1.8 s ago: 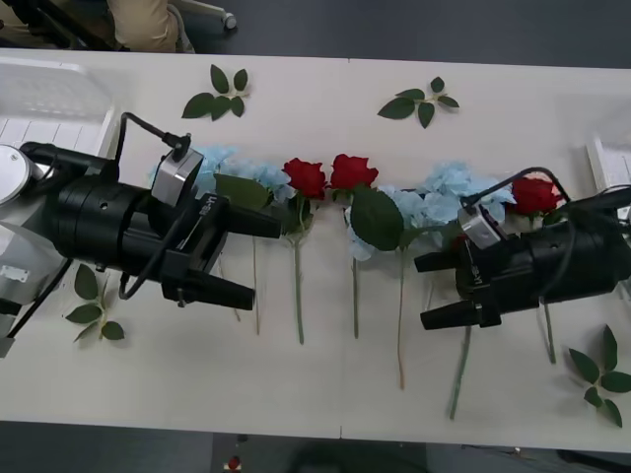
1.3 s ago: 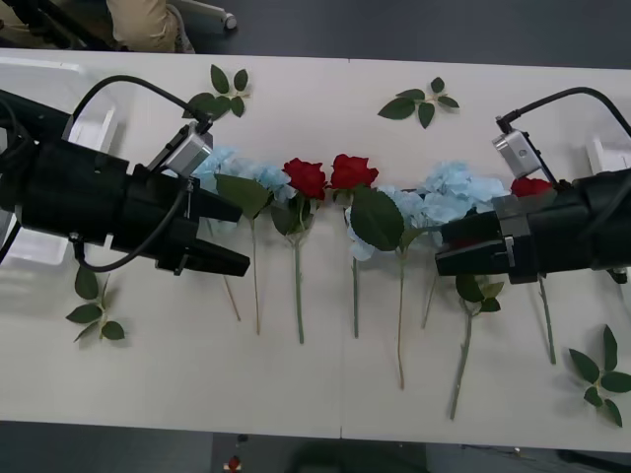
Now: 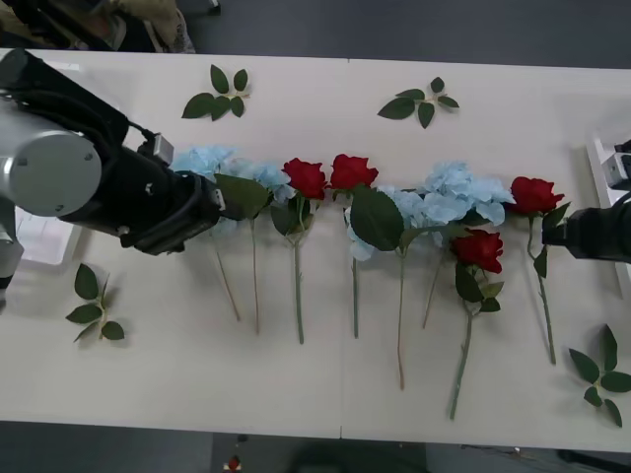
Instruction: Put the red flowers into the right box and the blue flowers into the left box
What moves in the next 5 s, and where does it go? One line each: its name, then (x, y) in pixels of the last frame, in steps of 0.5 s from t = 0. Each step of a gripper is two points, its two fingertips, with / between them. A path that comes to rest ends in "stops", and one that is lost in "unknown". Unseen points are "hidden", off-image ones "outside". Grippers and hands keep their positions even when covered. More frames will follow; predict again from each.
blue hydrangea: (197, 215) (197, 215) (197, 215) (198, 216) (194, 211) (182, 192) (169, 174) (162, 171) (163, 188) (177, 208) (178, 204)
blue hydrangea: (250, 223) (250, 223) (251, 223) (253, 223) (248, 219) (235, 208) (222, 196) (215, 192) (217, 200) (223, 226) (223, 226)
red rose: (538, 243) (538, 243) (538, 243) (538, 243) (539, 244) (540, 245) (541, 246) (557, 226) (595, 176) hidden hidden
robot's left gripper: (237, 215)/(186, 243) (236, 206)/(185, 229) (228, 203)/(178, 223) (239, 206)/(190, 225) (222, 213)/(198, 222) (206, 214)/(206, 215) (200, 190)/(200, 190) (183, 152)/(183, 152) (186, 150)/(170, 154) (205, 150)/(146, 165) (181, 159)/(126, 168)
robot's right gripper: (550, 237)/(610, 242) (559, 238)/(618, 245) (534, 252)/(589, 257) (511, 246)/(563, 249) (501, 244)/(552, 245) (509, 225)/(540, 226) (524, 226)/(525, 226) (539, 212)/(540, 212) (585, 159)/(586, 159) outside outside

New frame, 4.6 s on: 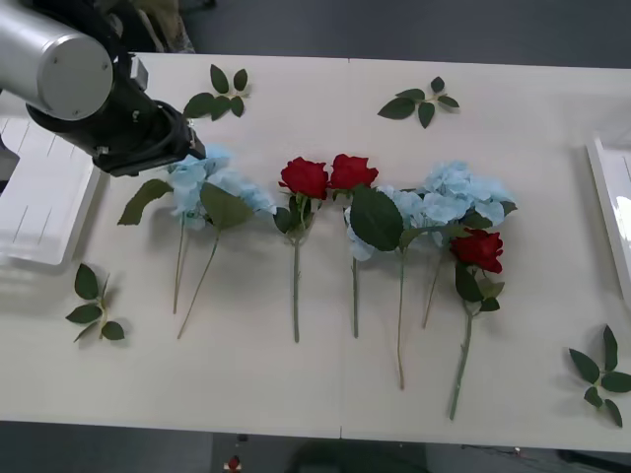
blue hydrangea: (178, 206) (178, 203) (183, 205) (182, 203) (184, 203) (188, 204) (192, 205) (193, 205) (184, 192) (144, 163) (104, 133)
blue hydrangea: (223, 226) (223, 226) (224, 228) (224, 228) (225, 229) (227, 231) (230, 235) (226, 237) (213, 229) (157, 208) (101, 188)
green leaf sprig: (95, 306) (95, 306) (95, 306) (95, 306) (95, 306) (95, 306) (95, 306) (95, 306) (95, 306) (86, 306) (78, 305)
robot's left gripper: (196, 154)/(138, 170) (178, 158)/(122, 166) (197, 178)/(144, 180) (174, 141)/(122, 154) (199, 188)/(149, 180) (192, 196)/(143, 187) (210, 207)/(164, 198) (205, 214)/(168, 203) (182, 198)/(181, 197) (157, 177)/(157, 177) (94, 136)/(93, 136)
robot's right gripper: outside outside outside outside outside outside (594, 174)/outside (552, 216)/(605, 215) (491, 259)/(539, 258) (462, 296)/(510, 301) (457, 294)/(505, 304)

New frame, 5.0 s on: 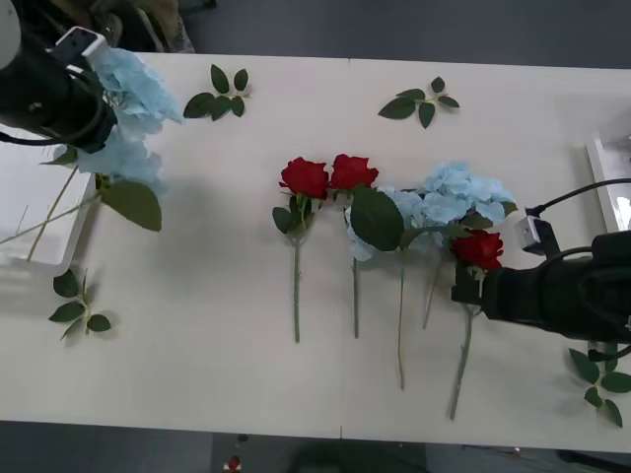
blue hydrangea: (104, 133) (63, 122) (22, 111) hidden (5, 160) stops
blue hydrangea: (101, 188) (62, 181) (23, 175) hidden (3, 197) (8, 193) hidden hidden (8, 193) stops
blue hydrangea: (458, 219) (458, 219) (458, 219) (458, 219) (458, 219) (458, 219) (455, 211) (452, 204) stops
red rose: (474, 299) (474, 299) (474, 299) (474, 299) (474, 299) (478, 304) (478, 277) (478, 250) (523, 231) (597, 180) hidden
robot's left gripper: (94, 136)/(93, 136) (10, 107)/(9, 107) outside outside outside outside (83, 125)/(41, 90) (245, 177)/(198, 151) (297, 232)/(249, 209) (298, 239)/(252, 213) (302, 222)/(257, 198)
robot's right gripper: (457, 294)/(505, 304) (466, 298)/(517, 305) (455, 307)/(505, 307) (447, 302)/(495, 300) (449, 291)/(492, 292) (472, 293)/(473, 293) (466, 284)/(466, 284) (460, 240)/(461, 240) (510, 227)/(511, 227) (605, 173)/(605, 173) outside

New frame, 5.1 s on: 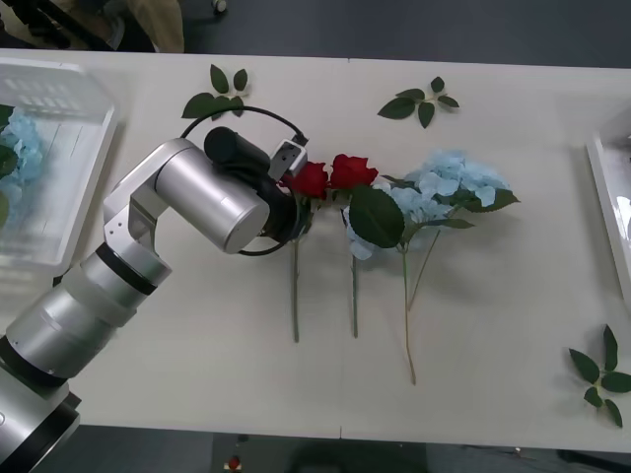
red rose: (299, 226) (299, 226) (299, 226) (299, 226) (296, 222) (292, 217) (281, 206) (272, 172) (290, 156) (376, 120) (410, 114)
robot's left gripper: (305, 224)/(261, 199) (309, 235)/(268, 210) (311, 236)/(269, 211) (314, 240)/(274, 213) (312, 239)/(278, 217) (293, 226)/(292, 226) (283, 214)/(282, 214) (273, 188)/(273, 188) (290, 181)/(289, 181) (371, 153)/(371, 153) (442, 130)/(442, 130)
robot's right gripper: outside outside outside outside outside outside outside (590, 167)/outside (538, 207)/(593, 206) (506, 220)/(556, 209) (495, 230)/(538, 211)

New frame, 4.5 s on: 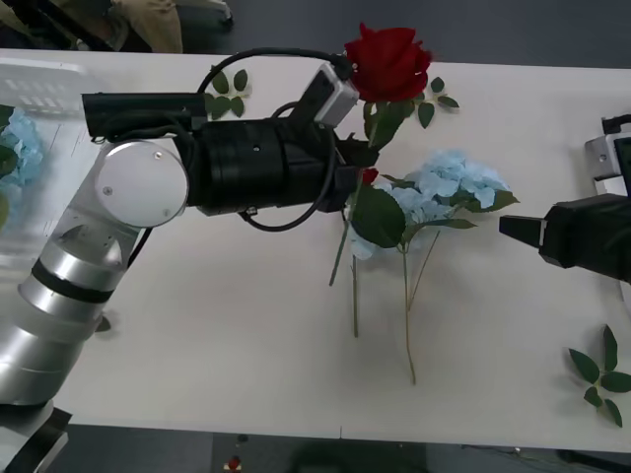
red rose: (376, 120) (410, 114) (444, 108) (464, 104) (464, 104) (464, 104) (457, 103) (449, 102) (447, 104) (523, 104) hidden
robot's left gripper: (371, 153)/(371, 153) (442, 130)/(442, 130) (468, 135)/(468, 135) (468, 135)/(468, 135) (468, 135)/(468, 135) (468, 135)/(468, 135) (468, 135)/(468, 135) (478, 146)/(455, 121) (480, 147)/(434, 103) (478, 130)/(429, 90) (371, 143)/(337, 118)
robot's right gripper: (506, 220)/(556, 209) (495, 230)/(538, 211) (474, 235)/(512, 210) (417, 255)/(453, 225) (388, 251)/(423, 221) (384, 264)/(417, 232) (395, 254)/(408, 241) (403, 248)/(404, 247) (405, 249)/(406, 248) (458, 245)/(459, 245) (554, 252)/(555, 252)

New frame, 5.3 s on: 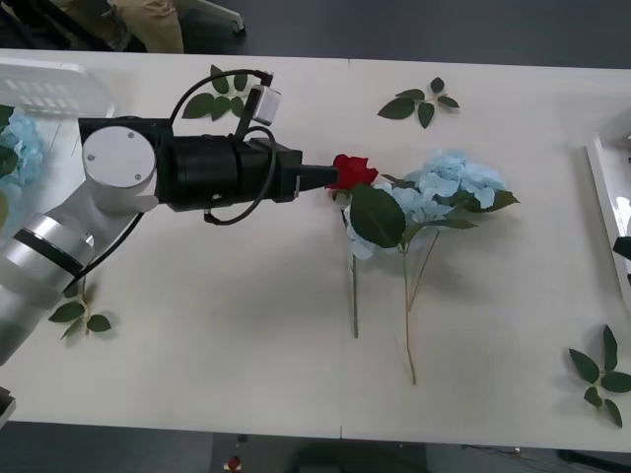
red rose: (352, 223) (352, 223) (352, 223) (352, 223) (352, 223) (351, 222) (347, 219) (348, 217) (342, 190) (345, 138) (393, 106)
robot's left gripper: (335, 173)/(304, 157) (348, 219)/(313, 193) (375, 242)/(336, 217) (372, 258)/(335, 229) (371, 264)/(336, 233) (362, 254)/(333, 224) (357, 247)/(343, 230) (348, 241)/(348, 241) (331, 228)/(330, 228) (325, 144)/(324, 144) (365, 87)/(365, 87)
robot's right gripper: (622, 241)/(623, 241) outside outside outside outside outside (625, 212)/outside (563, 217)/(613, 230) (494, 238)/(540, 242) (462, 242)/(508, 239) (449, 242)/(493, 238)

